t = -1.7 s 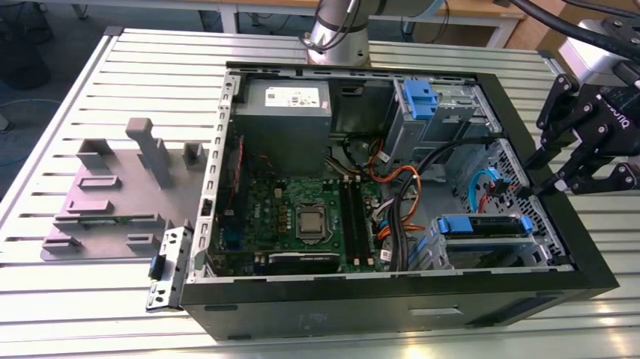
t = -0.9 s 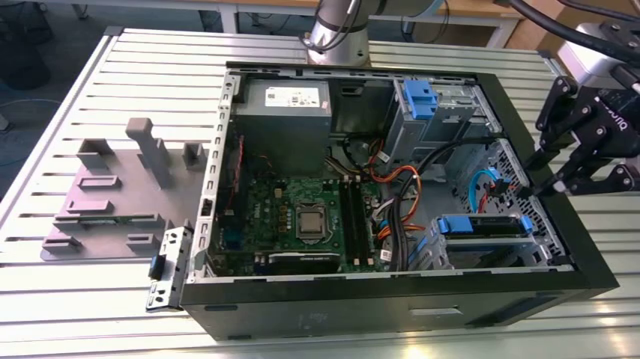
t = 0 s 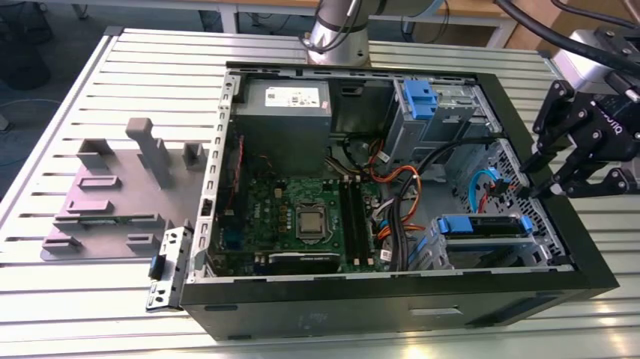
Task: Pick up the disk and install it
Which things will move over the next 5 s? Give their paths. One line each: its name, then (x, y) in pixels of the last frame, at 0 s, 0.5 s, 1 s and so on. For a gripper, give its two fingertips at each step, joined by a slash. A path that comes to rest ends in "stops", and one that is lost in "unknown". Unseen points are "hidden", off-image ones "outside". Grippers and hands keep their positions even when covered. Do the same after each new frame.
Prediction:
gripper: (537, 170)/(549, 192) (535, 172)/(547, 194) (533, 174)/(545, 197) (531, 176)/(543, 198) (529, 178)/(540, 200) (528, 180)/(540, 202) (527, 181)/(538, 203) (527, 181)/(538, 203) (529, 186)/(536, 199) stops

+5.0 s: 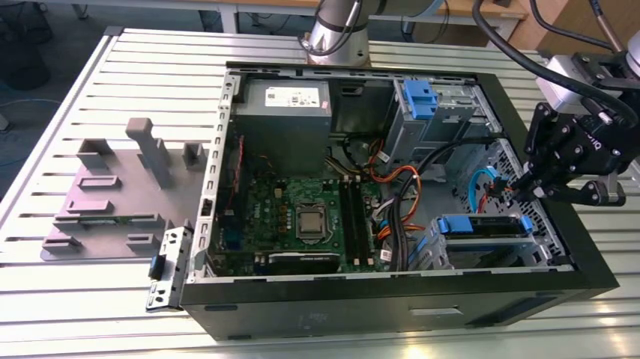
gripper: (531, 189)/(534, 196) (528, 191)/(532, 197) (528, 196)/(532, 203) (529, 202)/(532, 209) (523, 205)/(527, 211) (520, 207)/(523, 213) stops

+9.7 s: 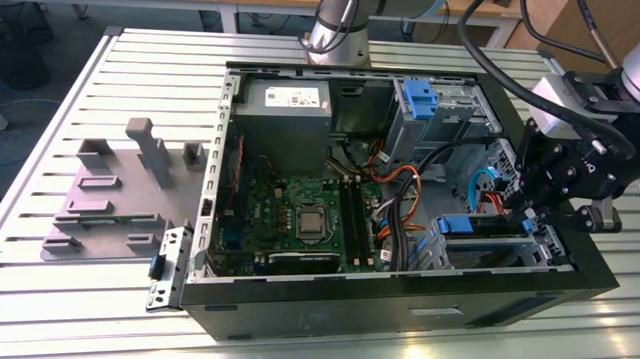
gripper: (521, 206)/(527, 217) (524, 211)/(524, 212) (528, 206)/(528, 207) (535, 198)/(535, 199) (541, 191)/(541, 191) (541, 189)/(541, 190) (541, 189)/(541, 190) (538, 189)/(539, 190) (539, 187)/(540, 188) stops

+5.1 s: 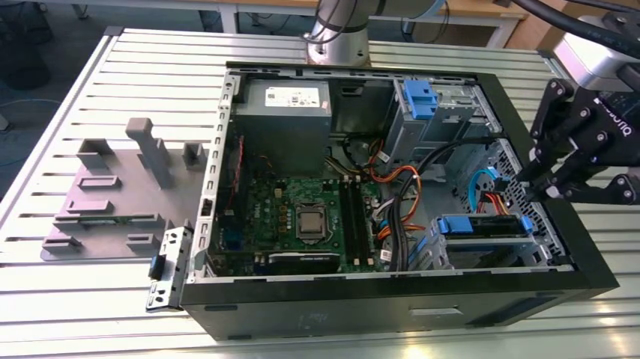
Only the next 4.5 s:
gripper: (536, 182)/(541, 192) (532, 174)/(546, 198) (530, 171)/(543, 196) (522, 167)/(535, 191) (516, 167)/(528, 190) (511, 169)/(523, 192) (510, 172)/(522, 195) stops

